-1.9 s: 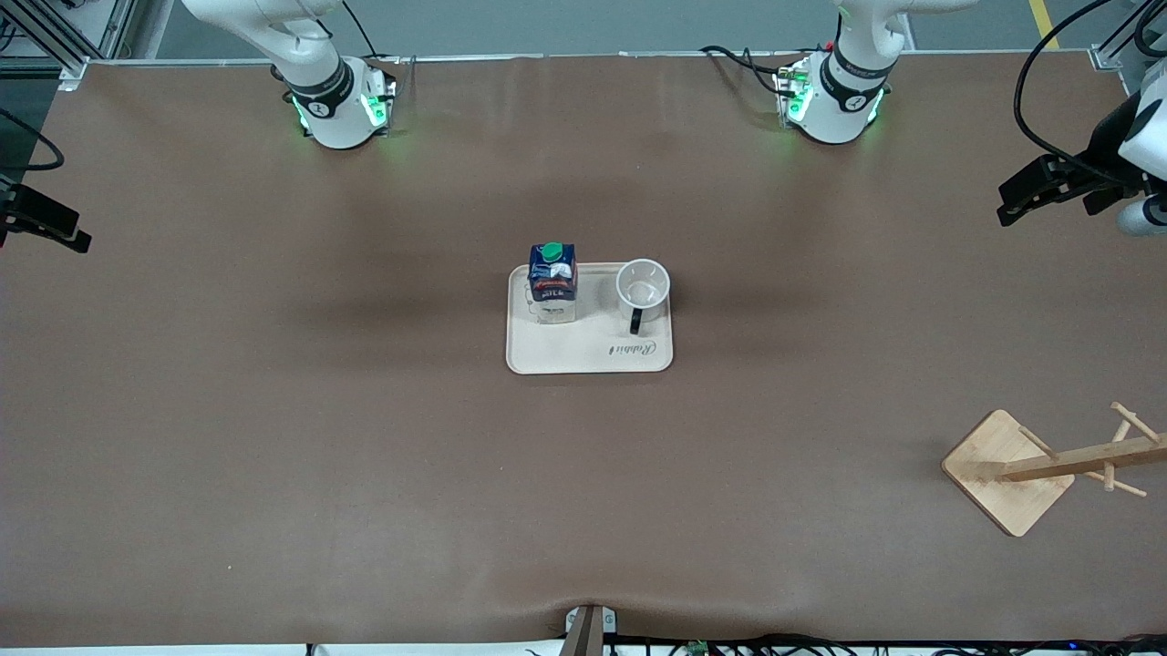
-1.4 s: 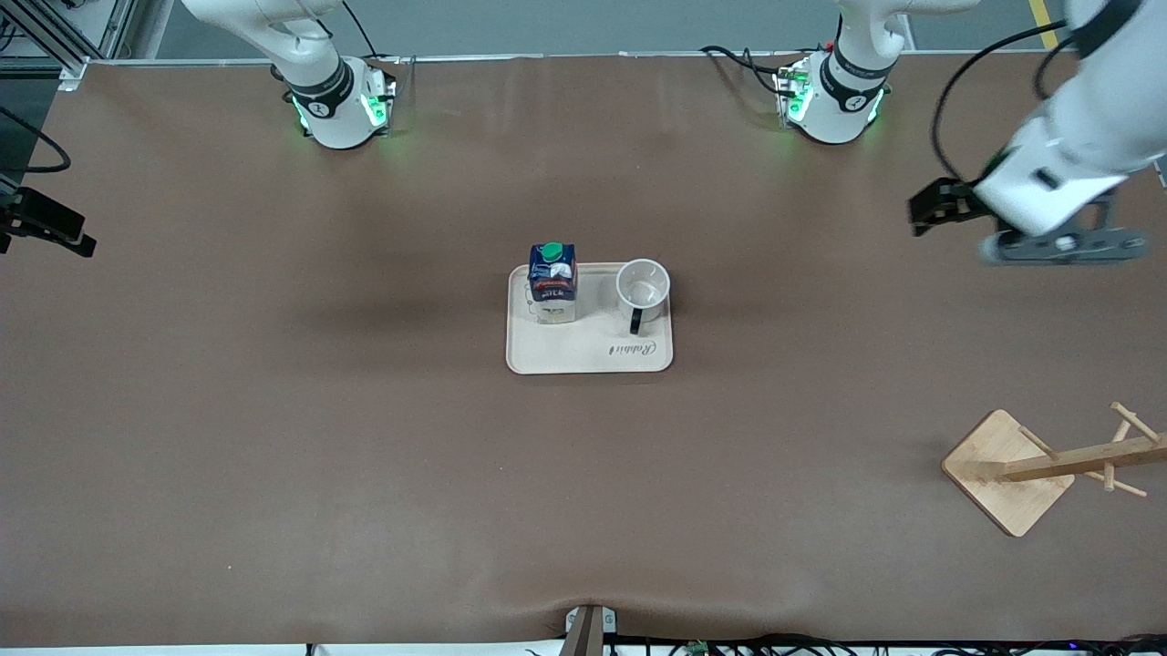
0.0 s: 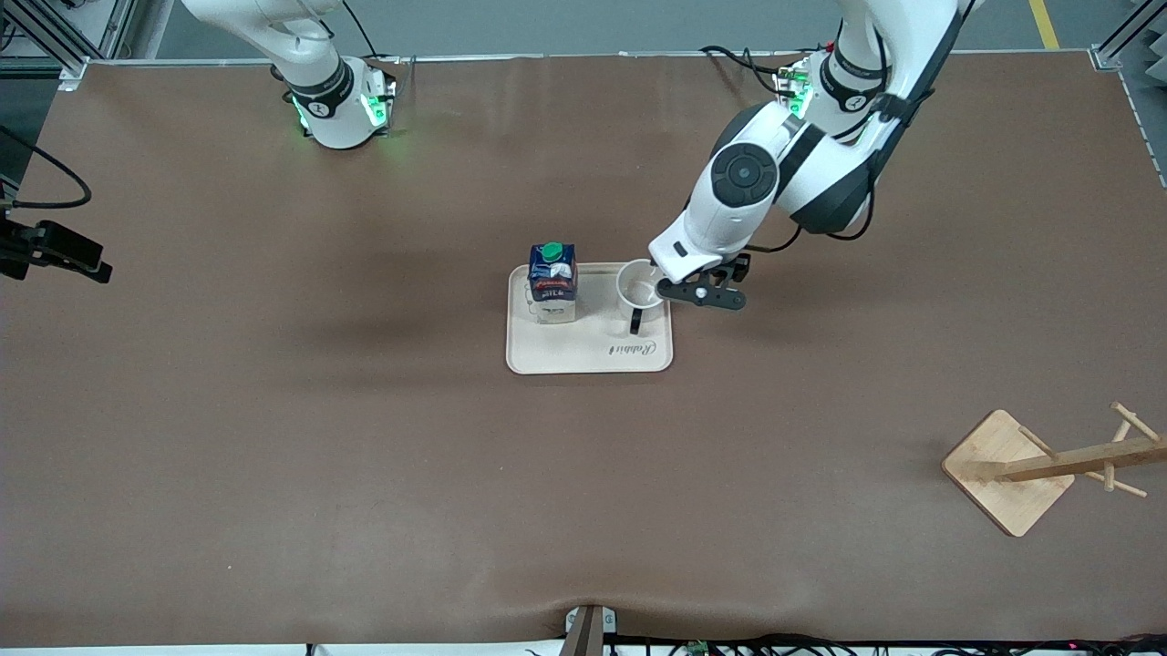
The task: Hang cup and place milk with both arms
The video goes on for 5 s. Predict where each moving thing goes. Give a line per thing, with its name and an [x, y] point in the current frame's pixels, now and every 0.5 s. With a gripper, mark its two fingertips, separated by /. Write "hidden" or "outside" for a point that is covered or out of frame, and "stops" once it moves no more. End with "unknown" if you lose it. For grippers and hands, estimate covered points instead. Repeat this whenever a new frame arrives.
white smiley mug: [642, 292] [642, 292] [642, 292] [642, 295] [672, 305] [791, 332] [896, 348] [998, 363] [1074, 374] [1090, 374] [1097, 378]
robot's left gripper: [667, 269]/[715, 278] [650, 286]/[689, 293] [654, 294]/[665, 296] [660, 303]/[662, 303] [696, 304]/[698, 304] [820, 334]/[823, 334] [967, 351]/[970, 352] [1090, 361]/[1093, 362] [1103, 379]/[1106, 379] [1119, 376]/[1122, 377] [1122, 382]/[1124, 382]
robot's right gripper: [29, 272]/[106, 276] [74, 296]/[144, 300] [85, 286]/[154, 290] [98, 290]/[165, 294] [185, 293]/[242, 296] [330, 289]/[389, 301] [472, 292]/[526, 308] [509, 281]/[561, 298] [514, 271]/[565, 287] [518, 268]/[568, 286] [523, 271]/[574, 288]

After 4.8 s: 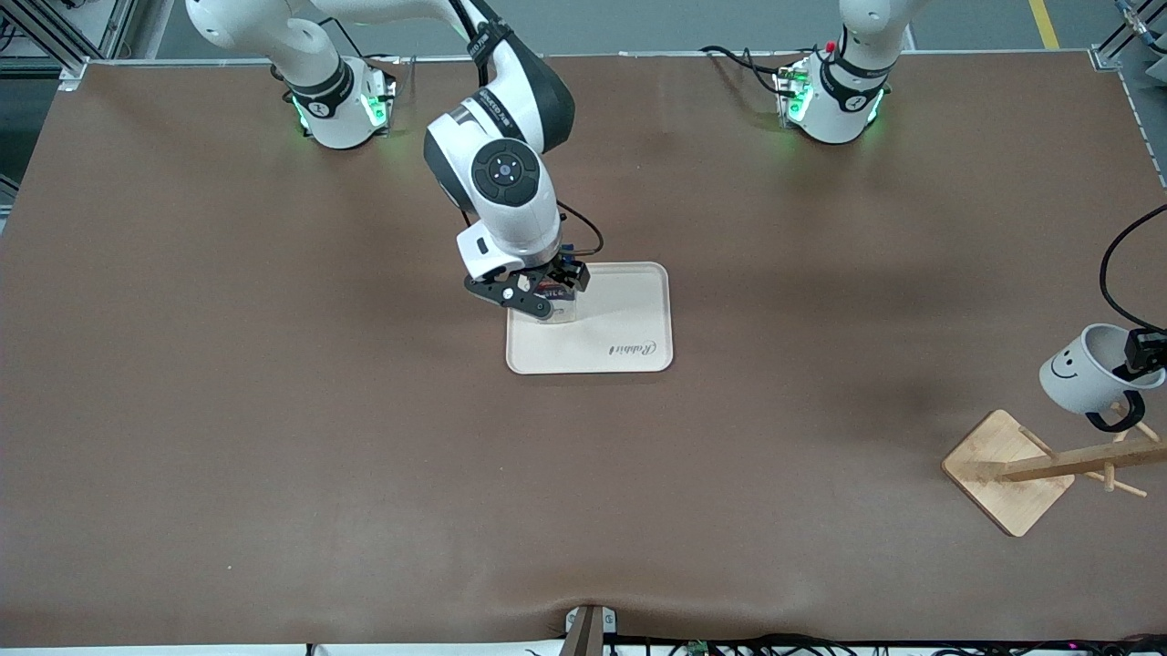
blue and white milk carton: [552, 282] [552, 282] [543, 284] [465, 292] [300, 297] [206, 316] [227, 318] stops
white smiley mug: [1094, 374] [1100, 393] [1090, 442] [1091, 428] [1095, 416] [1090, 430] [1091, 429] [1094, 417] [1094, 417] [1089, 433] [1090, 430]
robot's left gripper: [1120, 378]/[1122, 378] [1127, 390]/[1132, 391] [1118, 402]/outside [1102, 379]/[1165, 376] [1064, 345]/[1130, 335] [1021, 310]/[1095, 304] [1030, 270]/[1109, 262] [1025, 232]/[1104, 223] [1013, 225]/[1090, 217] [1000, 223]/[1077, 217] [1004, 222]/[1081, 218]
robot's right gripper: [519, 270]/[570, 287] [529, 267]/[579, 283] [528, 256]/[567, 270] [449, 268]/[484, 287] [247, 283]/[286, 297] [138, 313]/[176, 321] [183, 308]/[216, 315] [182, 304]/[216, 309] [177, 299]/[227, 306] [164, 299]/[217, 305] [112, 300]/[178, 301]

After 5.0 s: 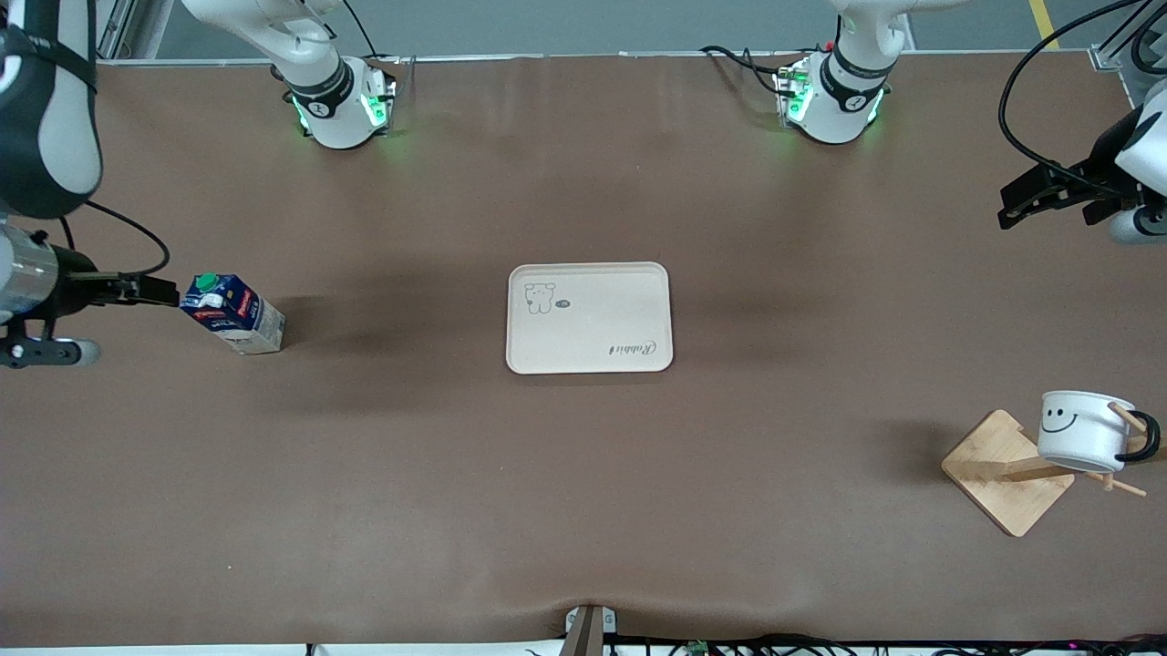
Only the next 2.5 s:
robot's right gripper: [106, 299]/[174, 299] [73, 296]/[145, 296] [76, 279]/[143, 274] [45, 248]/[117, 240] [32, 249]/[107, 241] [33, 250]/[107, 242]

